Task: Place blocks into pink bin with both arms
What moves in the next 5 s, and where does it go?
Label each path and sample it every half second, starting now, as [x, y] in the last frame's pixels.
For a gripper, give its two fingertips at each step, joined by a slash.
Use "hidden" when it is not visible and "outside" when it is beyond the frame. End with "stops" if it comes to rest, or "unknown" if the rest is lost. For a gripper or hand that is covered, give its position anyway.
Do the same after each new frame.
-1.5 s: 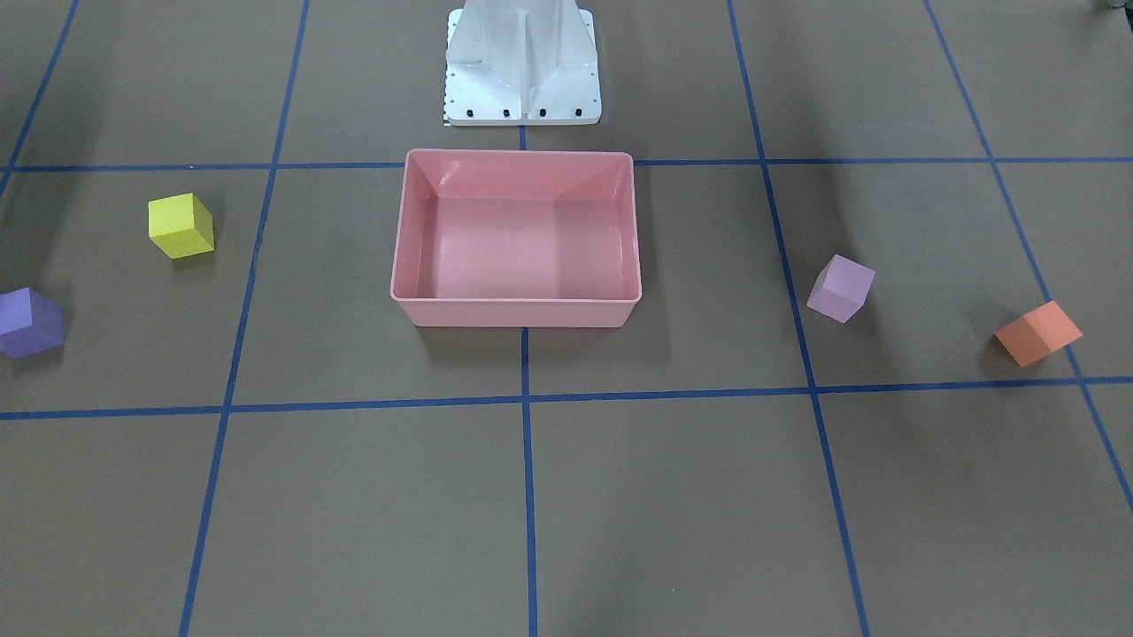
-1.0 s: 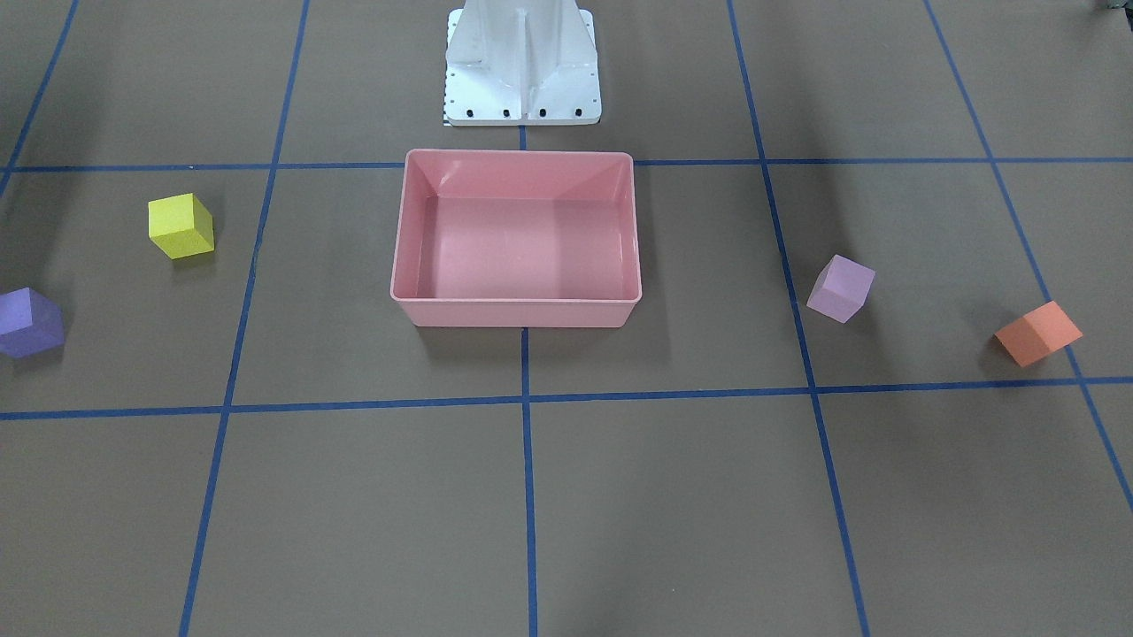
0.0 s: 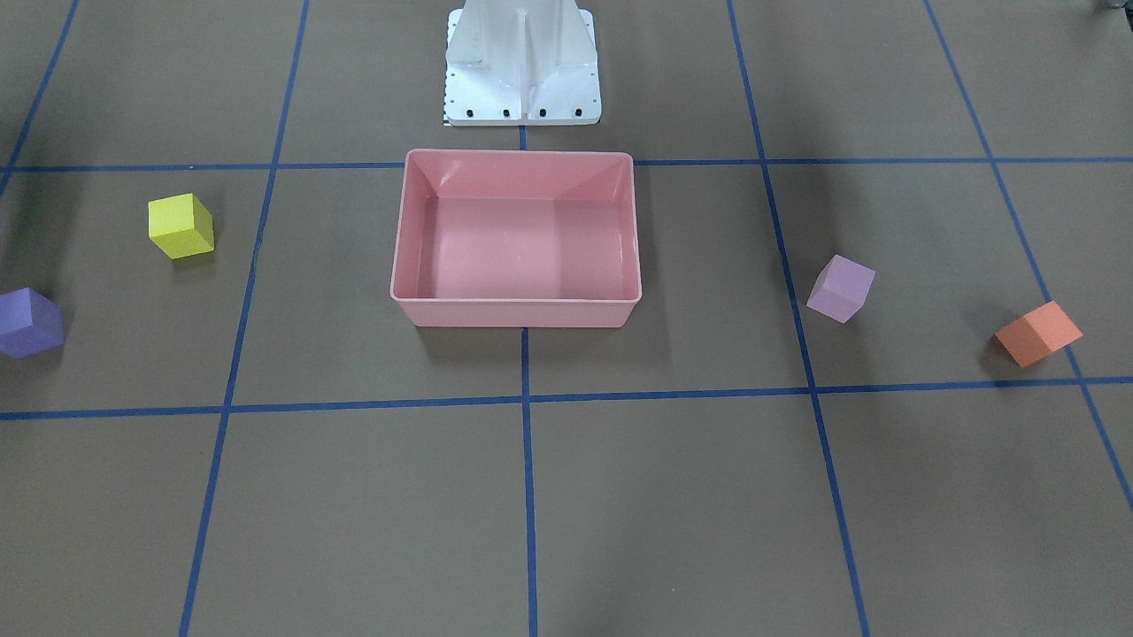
orange block: [1039, 333] [1039, 333] [1039, 333] [1039, 333] [1039, 333] [1039, 332] [1037, 331] [1029, 330] [1009, 343] [889, 320] [770, 297]
robot's left gripper: outside outside [1124, 329]/[1059, 293] [1091, 330]/[1033, 291] [1089, 339]/[1033, 298] [1088, 344]/[1033, 302] [1064, 347]/[1013, 306] [1045, 349]/[1003, 314] [1017, 359]/[983, 331] [959, 344]/[920, 320] [779, 308]/[741, 288]

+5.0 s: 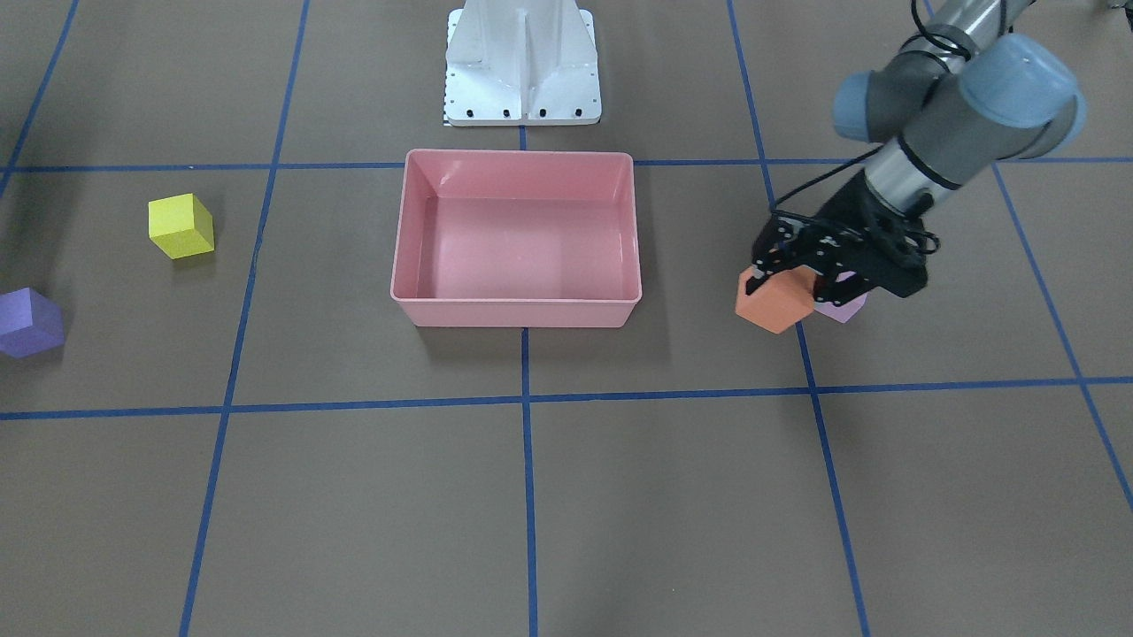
orange block: [775, 297] [682, 287] [590, 277] [519, 269] stops
light pink block: [841, 288] [841, 288] [841, 288] [841, 288] [841, 288] [841, 288] [841, 288] [841, 288] [840, 290] [837, 292] [806, 279]
robot's left gripper: [790, 311]/[752, 291] [620, 250]/[579, 235] [603, 224]/[542, 204] [752, 214]/[686, 191] [853, 260]/[788, 236] [880, 291]/[817, 271] [882, 308]/[822, 289] [883, 309]/[823, 290] [873, 304]/[815, 287] [870, 311]/[815, 293] [844, 305]/[806, 291]

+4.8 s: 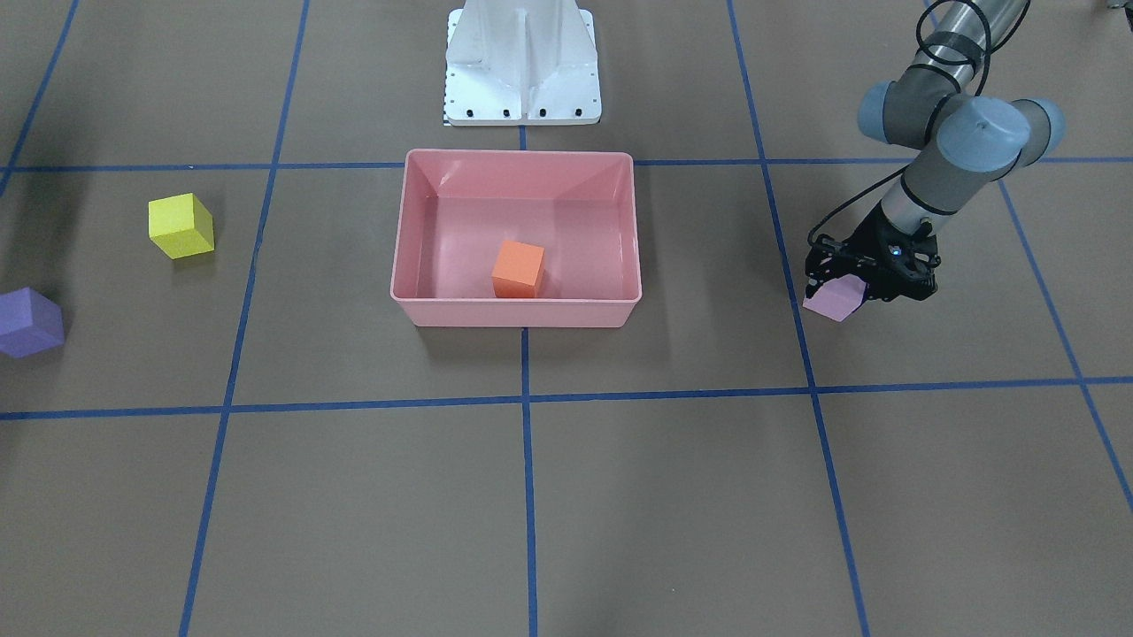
light pink block: [836, 294] [745, 250] [655, 206] [565, 163] [523, 186] [484, 211] [475, 218] stops
yellow block: [181, 225] [181, 225] [181, 225] [181, 225] [181, 225] [181, 225] [181, 225] [181, 225] [174, 227] [185, 222] [211, 213]
robot's left gripper: [856, 308]/[806, 290] [822, 285]/[788, 271] [725, 227]/[687, 214] [580, 176]/[540, 165] [559, 171]/[497, 155] [576, 173]/[511, 154] [580, 175]/[515, 156] [583, 176]/[518, 159] [588, 179]/[523, 162] [640, 195]/[575, 174] [815, 241]/[747, 212]
robot's right gripper: outside outside outside outside [80, 228]/[10, 247] [155, 212]/[90, 222] [207, 210]/[144, 216] [203, 219]/[140, 228] [201, 227]/[142, 238] [201, 229]/[163, 237] [231, 219]/[191, 227]

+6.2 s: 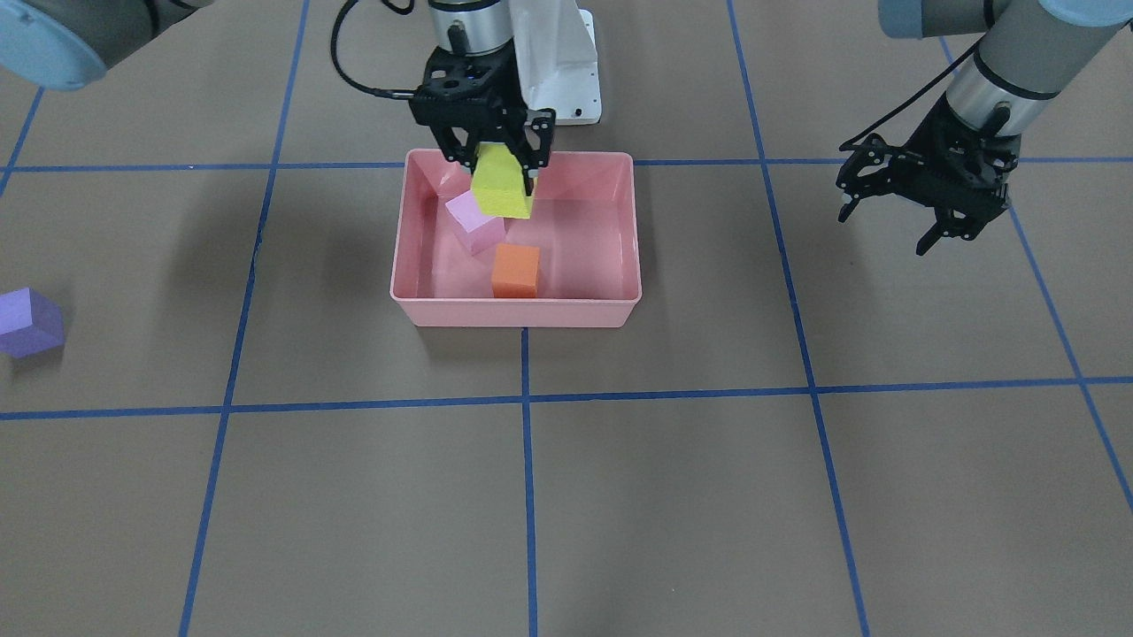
yellow block: [503, 180] [566, 200] [589, 207] stops
purple block: [28, 322] [28, 322] [28, 322] [28, 322] [28, 322] [28, 322] [28, 322] [28, 322] [35, 323] [60, 321] [168, 303]
robot's left gripper: [916, 249]/[845, 218] [910, 248]/[839, 219] [898, 248]/[825, 223] [895, 250]/[823, 226] [884, 249]/[813, 225] [879, 248]/[809, 224] stops
robot's right gripper: [528, 195]/[483, 192] [574, 178]/[506, 162] [473, 215]/[394, 203] [286, 288]/[200, 295] [108, 293]/[20, 312] [34, 296]/outside [25, 310]/outside [40, 312]/outside [54, 306]/outside [75, 317]/[28, 329] [162, 323]/[117, 333]

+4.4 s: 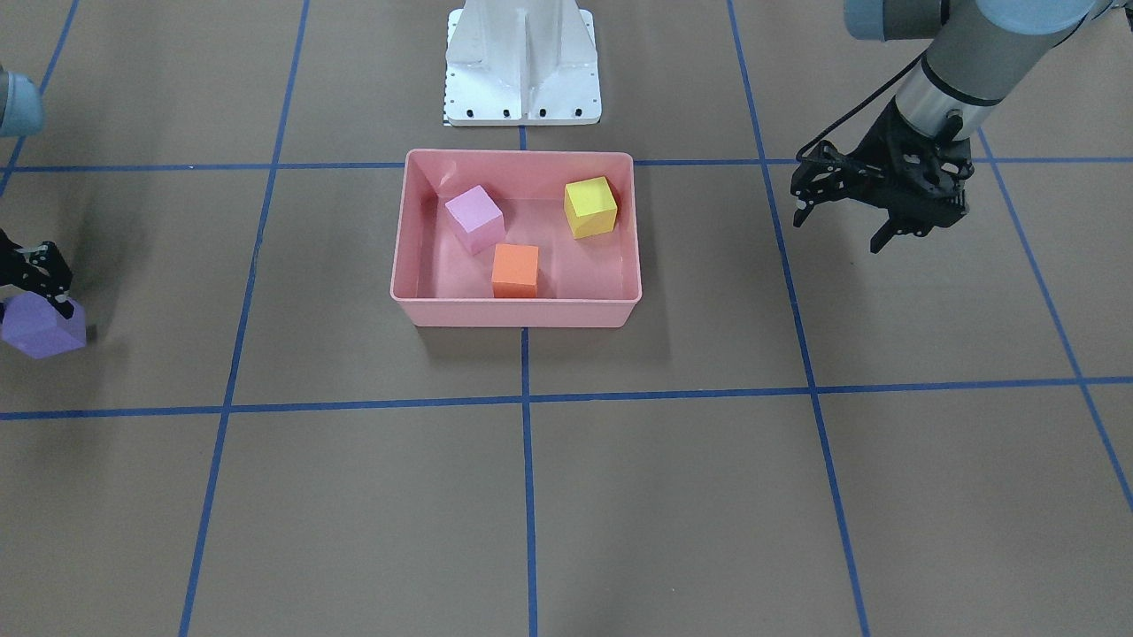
purple block: [42, 324] [151, 306] [259, 288] [367, 278] [461, 270] [464, 275] [467, 280] stops
robot's left gripper: [870, 247]/[800, 223] [871, 247]/[801, 223] [870, 250]/[801, 225] [870, 250]/[801, 226] [868, 250]/[799, 225] [875, 251]/[807, 230] [911, 267]/[844, 253] [1032, 265]/[962, 246] outside/[1128, 211] outside outside
robot's right gripper: [67, 315]/[21, 327] [143, 327]/[98, 338] [292, 282]/[249, 285] [448, 232]/[405, 225] [442, 233]/[372, 215] [308, 283]/[224, 280] [93, 312]/outside outside outside outside outside

